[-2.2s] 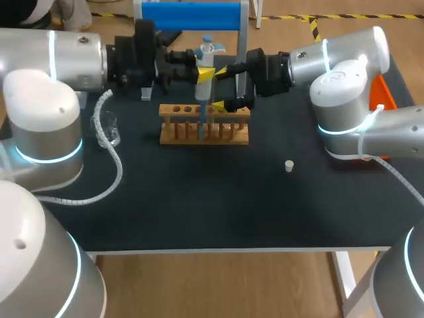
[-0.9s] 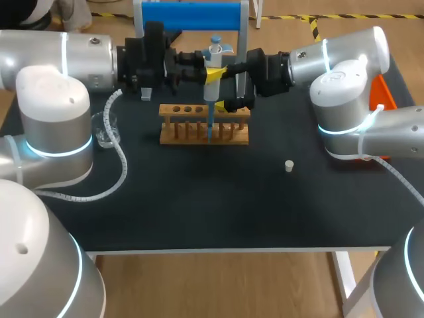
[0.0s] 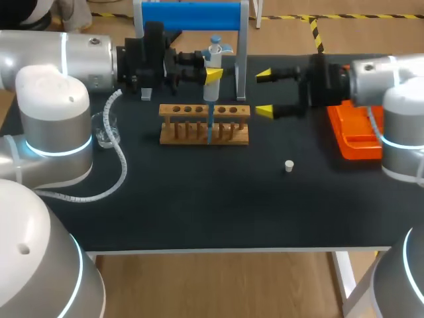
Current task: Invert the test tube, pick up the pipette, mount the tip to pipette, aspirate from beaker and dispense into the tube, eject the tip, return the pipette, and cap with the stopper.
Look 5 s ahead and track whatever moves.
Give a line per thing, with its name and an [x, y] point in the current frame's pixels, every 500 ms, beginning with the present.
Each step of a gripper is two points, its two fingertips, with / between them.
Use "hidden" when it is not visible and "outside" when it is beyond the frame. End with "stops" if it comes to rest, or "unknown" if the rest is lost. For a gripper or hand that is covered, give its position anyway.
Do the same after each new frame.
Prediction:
white and blue pipette: [213, 77] [213, 77] [213, 77] [213, 77] [213, 77] [213, 77] [213, 77] [213, 77] [213, 77] [218, 76] [257, 72]
clear pipette tip: [209, 134] [209, 134] [209, 134] [209, 134] [209, 134] [209, 134] [209, 134] [209, 134] [207, 134] [214, 133] [249, 127]
robot's left gripper: [220, 62]/[222, 70] [220, 62]/[222, 70] [220, 62]/[222, 70] [220, 62]/[222, 70] [220, 62]/[222, 70] [220, 62]/[222, 70] [220, 62]/[222, 70] [220, 62]/[222, 70] [220, 62]/[222, 70] [220, 62]/[222, 70] [217, 53]/[225, 80]
robot's right gripper: [253, 108]/[253, 81] [272, 107]/[267, 79] [253, 107]/[248, 79] [232, 106]/[228, 79] [216, 102]/[215, 75] [204, 99]/[204, 72] [202, 92]/[202, 79] [202, 90]/[202, 80] [199, 92]/[199, 78] [198, 87]/[198, 80] [237, 86]/[236, 79]

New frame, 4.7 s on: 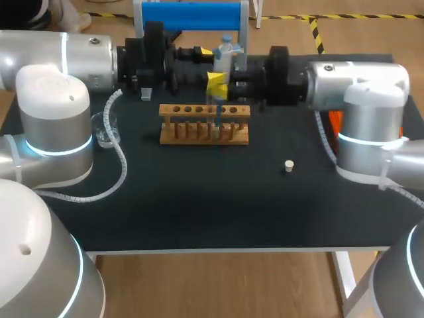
white and blue pipette: [222, 76] [281, 70] [329, 63] [348, 54] [380, 51] [401, 55] [398, 62] stops
clear pipette tip: [218, 133] [270, 123] [310, 118] [324, 110] [351, 104] [371, 104] [372, 109] stops
robot's left gripper: [219, 58]/[224, 74] [217, 53]/[225, 80] [217, 53]/[225, 80] [217, 53]/[225, 80] [217, 53]/[225, 80] [217, 53]/[225, 80] [217, 53]/[225, 80] [217, 53]/[225, 80] [217, 53]/[225, 80] [217, 53]/[225, 80] [253, 34]/[266, 59]
robot's right gripper: [207, 86]/[207, 79] [264, 82]/[263, 75] [321, 75]/[318, 67] [328, 70]/[325, 62] [379, 57]/[375, 49] [390, 63]/[387, 55] [385, 73]/[381, 65] stops

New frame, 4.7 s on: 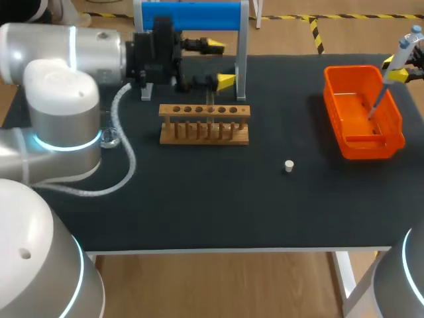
robot's left gripper: [227, 49]/[235, 75] [274, 26]/[289, 50] [323, 14]/[338, 37] [346, 24]/[350, 30] [348, 27]/[348, 27] [365, 26]/[365, 26] [385, 25]/[385, 25] [405, 27]/[405, 27] [411, 30]/[411, 30] [409, 36]/[409, 36] [408, 37]/[408, 37]

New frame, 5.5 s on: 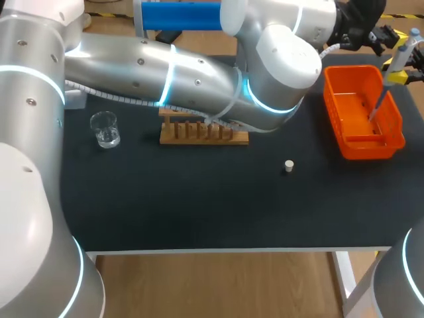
clear pipette tip: [373, 114] [373, 115] [373, 115] [366, 121] [363, 127] stops
robot's left gripper: [407, 38]/[407, 38] [406, 40]/[406, 40] [406, 41]/[406, 41] [405, 43]/[405, 43] [402, 28]/[404, 31] outside/[383, 21] [347, 0]/[348, 25] [312, 22]/[316, 48] [279, 45]/[287, 71] [256, 54]/[268, 81] [250, 58]/[263, 84]

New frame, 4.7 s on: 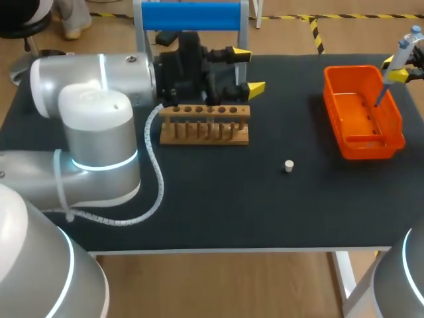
white and blue pipette: [397, 65] [397, 65] [397, 65] [388, 64] [374, 63] [350, 63] [314, 67] [288, 71] [269, 76] [257, 79] [247, 79]
robot's right gripper: [386, 74]/[381, 67] [386, 74]/[381, 67] [386, 74]/[381, 67] [386, 74]/[381, 67] [374, 72]/[369, 65] [337, 74]/[332, 66] [300, 79]/[296, 71] [275, 83]/[271, 76] [256, 90]/[252, 83] [243, 95]/[239, 87] [233, 90]/[231, 82]

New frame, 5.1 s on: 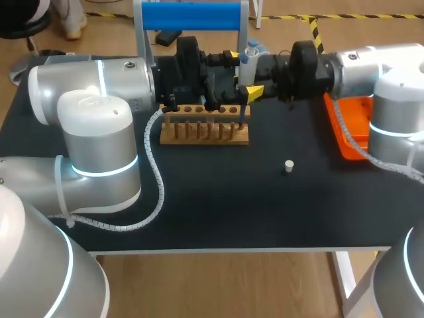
white and blue pipette: [247, 79] [246, 81] [246, 84] [246, 86] [246, 86] [246, 86] [246, 86] [246, 86] [246, 86] [245, 86] [229, 80]
robot's left gripper: [250, 60]/[263, 86] [250, 60]/[263, 86] [253, 67]/[257, 75] [254, 69]/[258, 76] [254, 69]/[258, 76] [254, 69]/[258, 76] [254, 69]/[258, 76] [254, 69]/[258, 76] [254, 69]/[258, 76] [254, 69]/[258, 76] [239, 67]/[243, 74]
robot's right gripper: [233, 90]/[231, 82] [231, 91]/[230, 83] [230, 93]/[228, 85] [234, 99]/[230, 80] [277, 91]/[270, 62] [275, 63]/[274, 37] [251, 45]/[254, 22] [240, 42]/[244, 19] stops

